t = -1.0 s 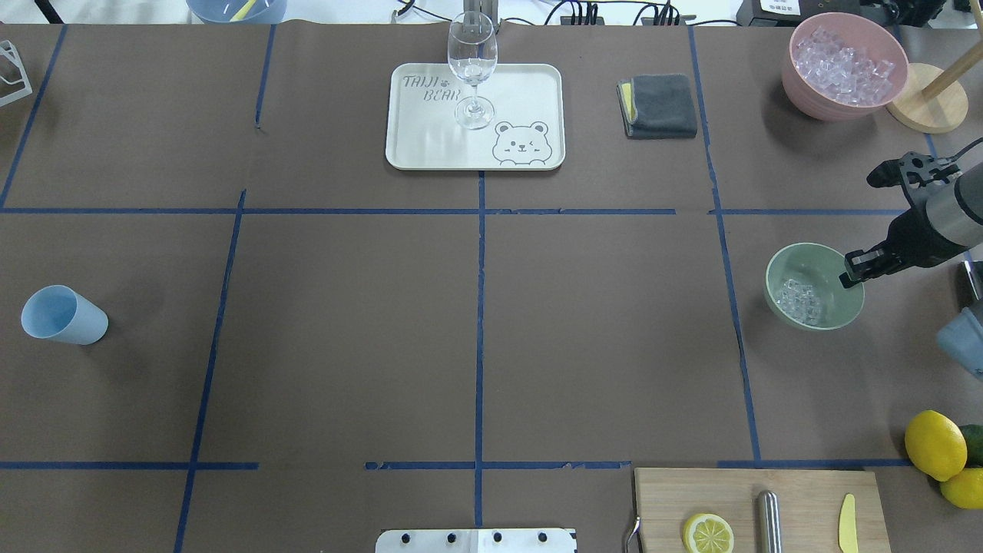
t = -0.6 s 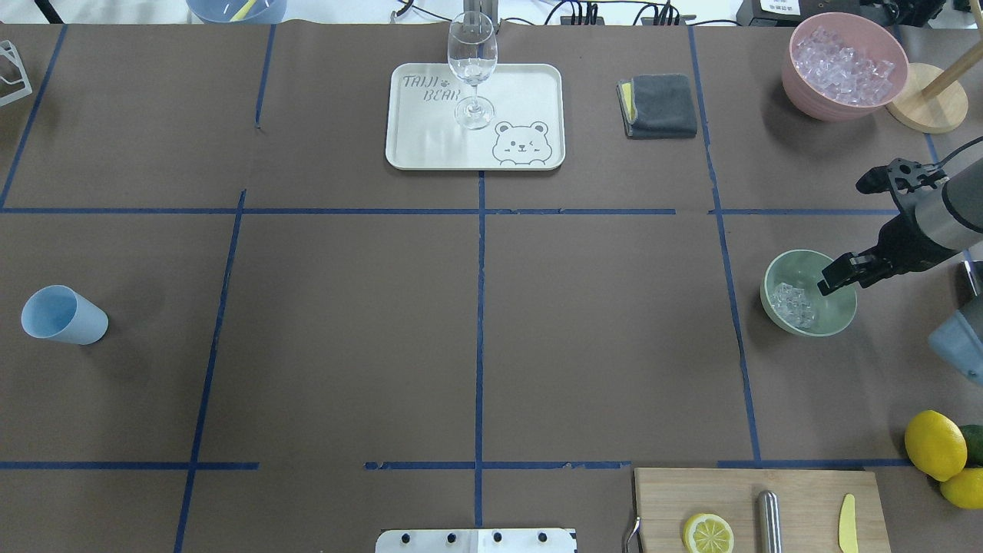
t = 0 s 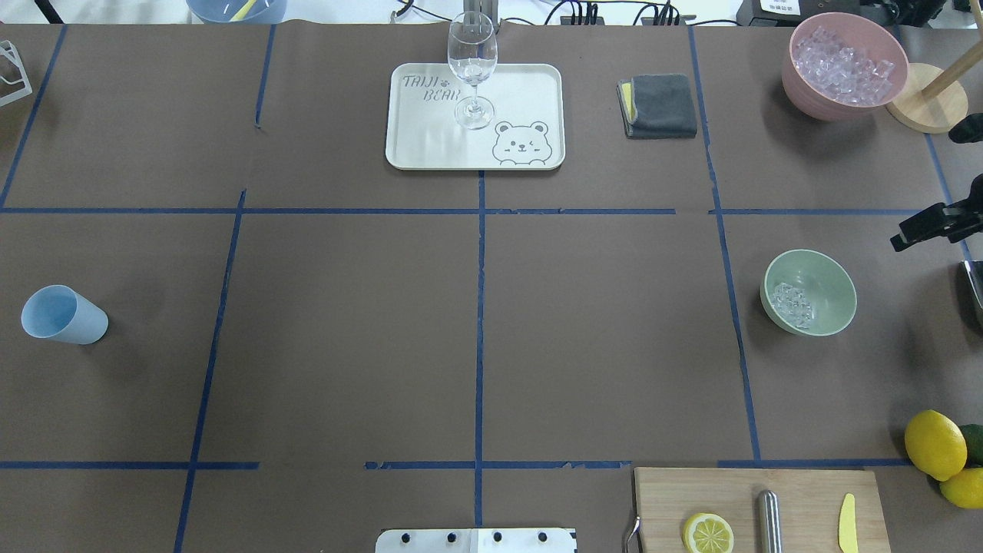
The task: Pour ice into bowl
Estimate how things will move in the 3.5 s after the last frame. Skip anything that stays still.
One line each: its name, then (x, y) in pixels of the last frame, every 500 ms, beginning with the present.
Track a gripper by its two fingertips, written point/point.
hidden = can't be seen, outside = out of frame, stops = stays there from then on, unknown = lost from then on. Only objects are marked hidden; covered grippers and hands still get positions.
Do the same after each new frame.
robot's right gripper: (900, 244)/(951, 236) outside outside outside outside stops

